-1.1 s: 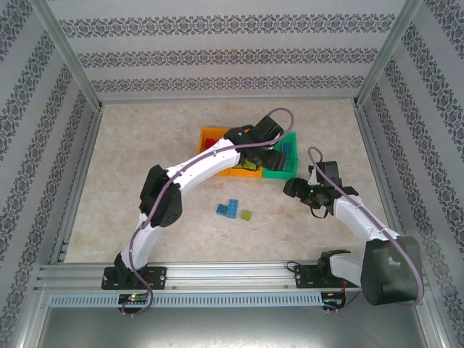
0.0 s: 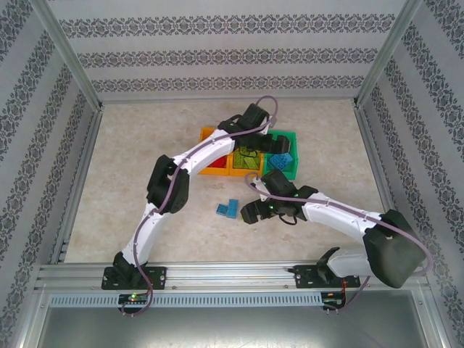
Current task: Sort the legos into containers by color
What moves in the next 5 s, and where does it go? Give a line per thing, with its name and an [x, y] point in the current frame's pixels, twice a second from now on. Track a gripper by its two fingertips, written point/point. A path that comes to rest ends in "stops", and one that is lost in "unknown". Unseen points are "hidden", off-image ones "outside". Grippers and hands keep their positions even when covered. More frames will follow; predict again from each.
long blue lego: [233, 208] [233, 208] [233, 208] [233, 208] [233, 208] [233, 208] [233, 208] [233, 208] [237, 204] [258, 183] [267, 169]
robot's left gripper: [263, 147]/[284, 148] [225, 144]/[244, 138] [219, 155]/[239, 149] [209, 159]/[230, 155] [201, 177]/[224, 177] [216, 190]/[239, 197] [224, 200]/[241, 207] [228, 204]/[240, 209] [235, 201]/[242, 204] [262, 172]/[270, 174] [274, 145]/[281, 146]
robot's right gripper: [245, 214]/[264, 207] [237, 222]/[252, 212] [243, 220]/[250, 216] [248, 189]/[254, 187] [244, 150]/[252, 151] [243, 146]/[255, 149] [260, 147]/[273, 150] [275, 151]/[288, 156] [291, 155]/[305, 161] [301, 166]/[314, 174] [302, 169]/[315, 177]

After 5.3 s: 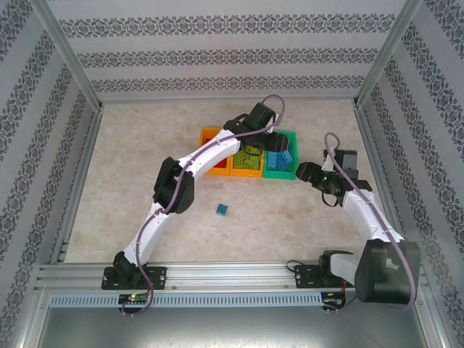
small square blue lego: [222, 210] [222, 210] hidden hidden hidden hidden hidden hidden [274, 148] stops
robot's left gripper: [271, 144]/[283, 145] [255, 139]/[278, 141] [179, 148]/[202, 141] [162, 164]/[184, 154] [161, 165]/[182, 155] [160, 166]/[182, 156] [160, 168]/[182, 158] [160, 168]/[181, 158] [134, 167]/[160, 161] [133, 166]/[158, 164] [137, 165]/[162, 165]
robot's right gripper: [298, 171]/[312, 178] [255, 192]/[270, 189] [217, 214]/[230, 202] [220, 218]/[228, 205] [222, 213]/[226, 206] [255, 163]/[263, 160] [274, 150]/[283, 151] [273, 144]/[294, 148] [296, 155]/[321, 156] [302, 158]/[328, 159] [304, 156]/[330, 158]

